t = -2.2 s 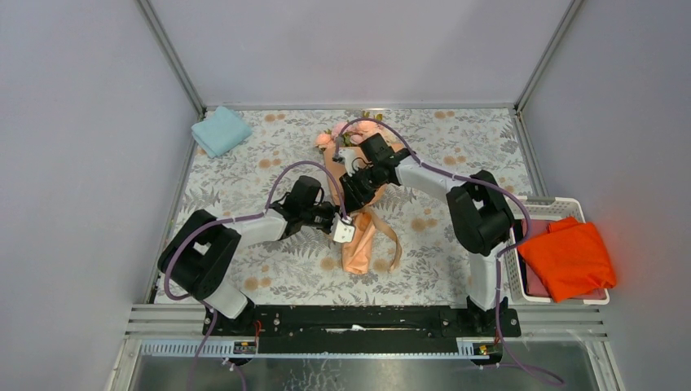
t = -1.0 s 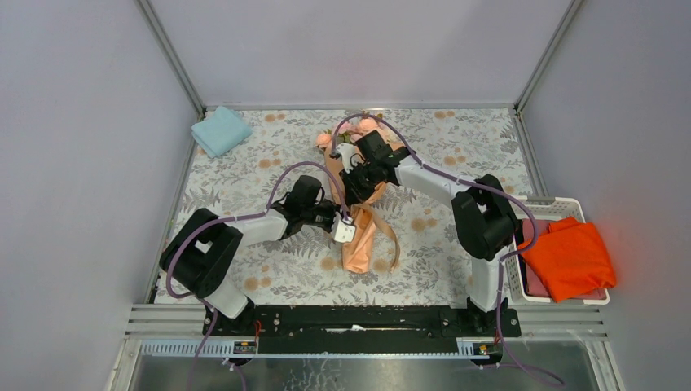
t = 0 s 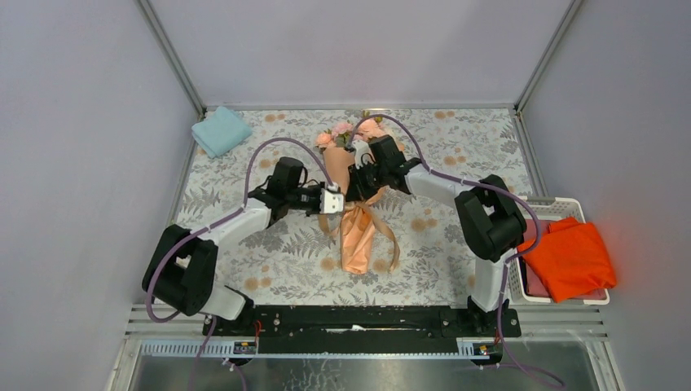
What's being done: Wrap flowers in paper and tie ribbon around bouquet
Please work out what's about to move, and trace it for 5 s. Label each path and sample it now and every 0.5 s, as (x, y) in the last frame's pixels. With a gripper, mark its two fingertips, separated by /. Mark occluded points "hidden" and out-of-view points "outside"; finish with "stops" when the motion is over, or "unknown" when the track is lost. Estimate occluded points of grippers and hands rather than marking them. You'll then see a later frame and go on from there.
robot's left gripper: (341, 199)/(340, 208) (348, 195)/(350, 203) (347, 197)/(348, 209) (348, 204)/(348, 204) (348, 204)/(348, 204) (354, 203)/(354, 209) (355, 203)/(355, 203) (354, 204)/(354, 204) (353, 203)/(353, 203) stops
robot's right gripper: (346, 198)/(346, 198) (347, 199)/(347, 199) (346, 198)/(346, 198) (348, 201)/(353, 198) (358, 208)/(363, 206) (358, 210)/(363, 207) (359, 209)/(363, 206) (355, 207)/(359, 201) (353, 207)/(356, 200) (357, 211)/(359, 208) (358, 210)/(359, 209)

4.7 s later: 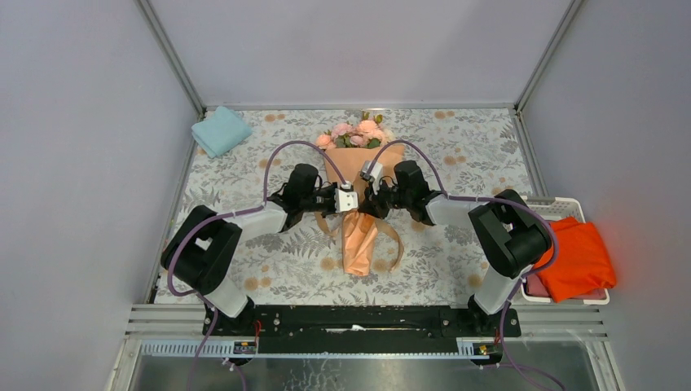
robot's right gripper: (358, 210)/(359, 208) (358, 210)/(359, 209) (359, 211)/(360, 210) (361, 213)/(363, 209) (357, 214)/(360, 207) (358, 198)/(362, 191) (351, 203)/(355, 195) (349, 205)/(352, 199) stops

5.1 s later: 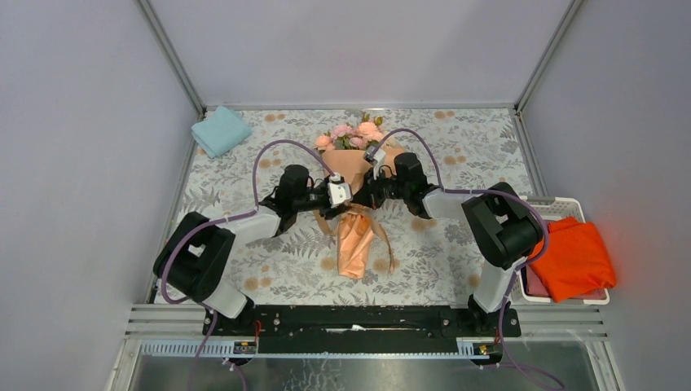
robot's left gripper: (349, 188)/(354, 208) (331, 200)/(332, 212) (346, 212)/(349, 228) (346, 208)/(351, 222) (348, 209)/(348, 209) (326, 210)/(326, 210) (315, 213)/(315, 213) (315, 214)/(315, 214) (315, 215)/(315, 215) (314, 215)/(313, 222) (298, 189)/(309, 217)
robot's right gripper: (351, 200)/(351, 200) (351, 198)/(351, 198) (351, 198)/(351, 198) (351, 198)/(351, 198) (352, 199)/(352, 199) (371, 199)/(371, 199) (393, 216)/(393, 216) (401, 216)/(401, 216) (402, 219)/(402, 219) (402, 215)/(406, 216) (416, 182)/(442, 186)

